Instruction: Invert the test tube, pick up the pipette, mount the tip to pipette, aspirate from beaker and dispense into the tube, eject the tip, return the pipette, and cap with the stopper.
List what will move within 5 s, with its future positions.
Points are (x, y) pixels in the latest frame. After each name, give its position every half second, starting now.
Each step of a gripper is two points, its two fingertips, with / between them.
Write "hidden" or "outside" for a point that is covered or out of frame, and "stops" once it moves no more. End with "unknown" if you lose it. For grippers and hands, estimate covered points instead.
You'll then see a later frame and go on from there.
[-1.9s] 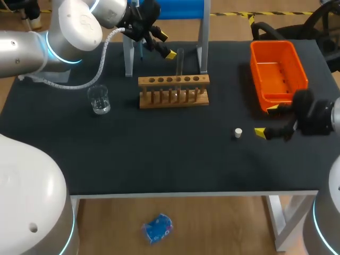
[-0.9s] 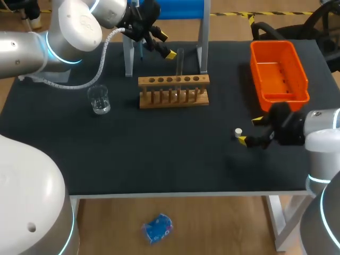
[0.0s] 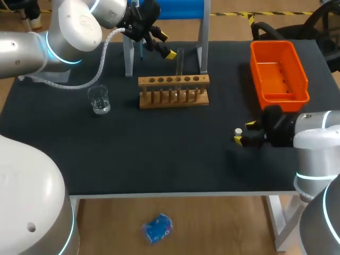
small white stopper: (238, 133) (238, 133) (238, 133) (238, 133) (238, 133) (238, 133) (237, 130) (237, 98) (237, 83) (235, 64) (216, 48)
robot's right gripper: (234, 139)/(244, 128) (232, 137)/(240, 128) (232, 134)/(238, 127) (232, 133)/(237, 127) (232, 132)/(237, 127) (234, 131)/(236, 129) (233, 129)/(235, 126) (232, 96)/(234, 92) (233, 72)/(234, 68) (231, 62)/(231, 58) (212, 47)/(212, 43)

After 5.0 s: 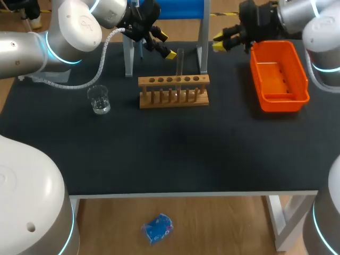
small white stopper: (216, 48) (194, 40) (191, 44) (183, 45) (179, 46) (179, 47) (180, 48) (180, 49) stops
robot's right gripper: (212, 47)/(212, 43) (190, 40)/(190, 36) (187, 43)/(186, 39) (178, 45)/(178, 41) (174, 46)/(174, 42) (174, 45)/(174, 41) (175, 47)/(174, 44) (176, 49)/(175, 45) (175, 50)/(175, 47) (176, 51)/(175, 48) (176, 53)/(175, 50)

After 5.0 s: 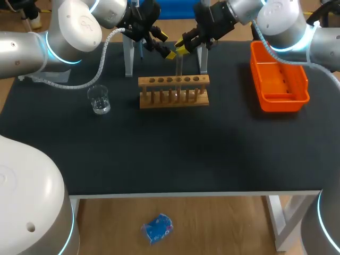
robot's right gripper: (176, 53)/(175, 50) (176, 55)/(175, 51) (178, 58)/(176, 49) (179, 58)/(177, 40) (179, 49)/(177, 37) (176, 44)/(175, 44) (174, 44)/(174, 44) (174, 46)/(174, 45) (174, 47)/(174, 47) stops

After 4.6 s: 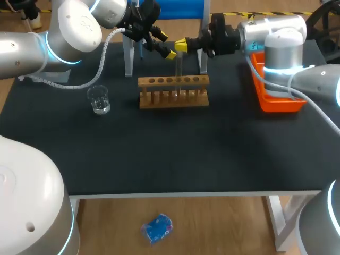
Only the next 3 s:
robot's right gripper: (173, 48)/(173, 48) (172, 48)/(172, 48) (174, 48)/(174, 48) (175, 45)/(175, 45) (180, 38)/(180, 38) (203, 46)/(201, 40) (217, 63)/(213, 45)

